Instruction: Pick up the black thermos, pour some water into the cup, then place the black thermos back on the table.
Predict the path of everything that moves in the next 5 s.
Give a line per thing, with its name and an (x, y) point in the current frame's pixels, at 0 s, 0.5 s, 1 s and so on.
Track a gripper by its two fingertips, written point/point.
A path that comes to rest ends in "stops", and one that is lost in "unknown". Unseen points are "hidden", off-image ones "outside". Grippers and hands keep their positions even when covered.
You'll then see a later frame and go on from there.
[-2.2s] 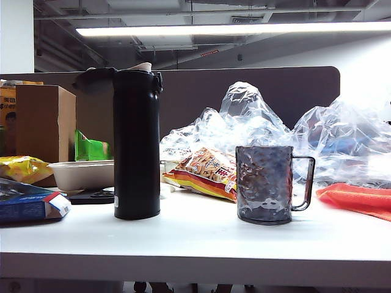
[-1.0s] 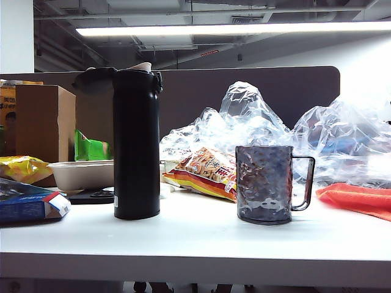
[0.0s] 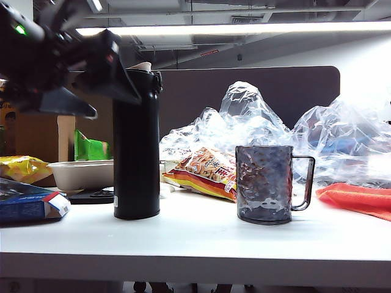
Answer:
black thermos: (136, 142) (136, 142) (136, 142) (140, 142) (142, 141) (154, 120) (165, 121) (169, 128) (178, 121) (190, 115) (192, 119)
robot's left gripper: (93, 113)/(139, 102) (112, 142)/(158, 136) (116, 134)/(161, 127) (131, 127)/(167, 120) (137, 124)/(168, 120) (159, 99)/(186, 102) (166, 90)/(187, 104) (193, 104)/(209, 124) (194, 104)/(200, 131) (210, 100)/(210, 131) (213, 106)/(209, 137)
robot's right gripper: outside outside outside outside outside (283, 28)/(285, 29) (298, 55)/(298, 55) (305, 66)/(306, 66) (308, 93)/(309, 93) (307, 90)/(308, 91) (305, 90)/(306, 90)

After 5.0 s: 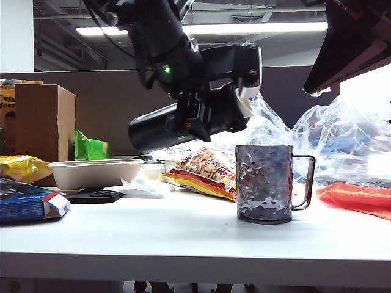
black thermos: (191, 118) (195, 121) (198, 111) (201, 106) (202, 101) (202, 96) (202, 93) (205, 90) (206, 89) (209, 82) (209, 79)
robot's left gripper: (211, 106)/(208, 137) (219, 113)/(211, 145) (221, 98)/(213, 130) (226, 90)/(215, 122) (227, 87)/(216, 119) (226, 83)/(213, 115) (225, 84)/(210, 115) (229, 79)/(213, 111) (231, 78)/(213, 110) (233, 71)/(216, 103) (233, 68)/(216, 100)
robot's right gripper: (305, 90)/(306, 90) (306, 91)/(307, 91) (306, 91)/(307, 91) (302, 91)/(303, 91) (304, 93)/(305, 93) (314, 98)/(314, 98) stops

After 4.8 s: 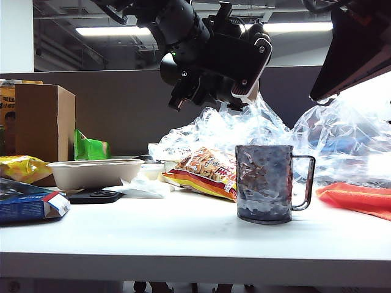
black thermos: (208, 79) (206, 80) (201, 86) (195, 97) (165, 112) (152, 131) (149, 142) (152, 142) (156, 142) stops
robot's left gripper: (233, 68)/(215, 100) (232, 66)/(217, 99) (218, 73)/(213, 106) (210, 87)/(221, 115) (163, 95)/(192, 95) (135, 113)/(166, 109) (144, 125)/(174, 122) (140, 131)/(180, 125) (131, 124)/(170, 112) (79, 25)/(81, 22) (4, 49)/(6, 46)
robot's right gripper: (312, 97)/(313, 97) (312, 97)/(313, 97) (312, 97)/(313, 97) (303, 76)/(304, 76) (294, 46)/(295, 47) (265, 47)/(266, 48) (232, 52)/(232, 53) (232, 52)/(232, 52) (257, 30)/(258, 31) outside (332, 75)/(332, 76)

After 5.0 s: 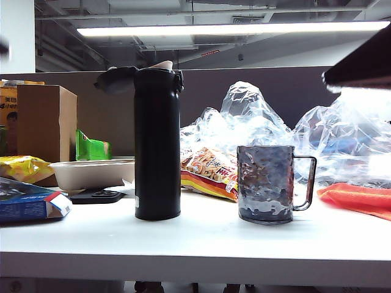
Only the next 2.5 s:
robot's left gripper: (4, 60)/(6, 58) (14, 120)/(16, 119) (12, 129)/(15, 127) outside outside unknown
robot's right gripper: (331, 78)/(332, 79) (347, 173)/(348, 173) (348, 173)/(349, 173) (385, 117)/(386, 117) outside unknown

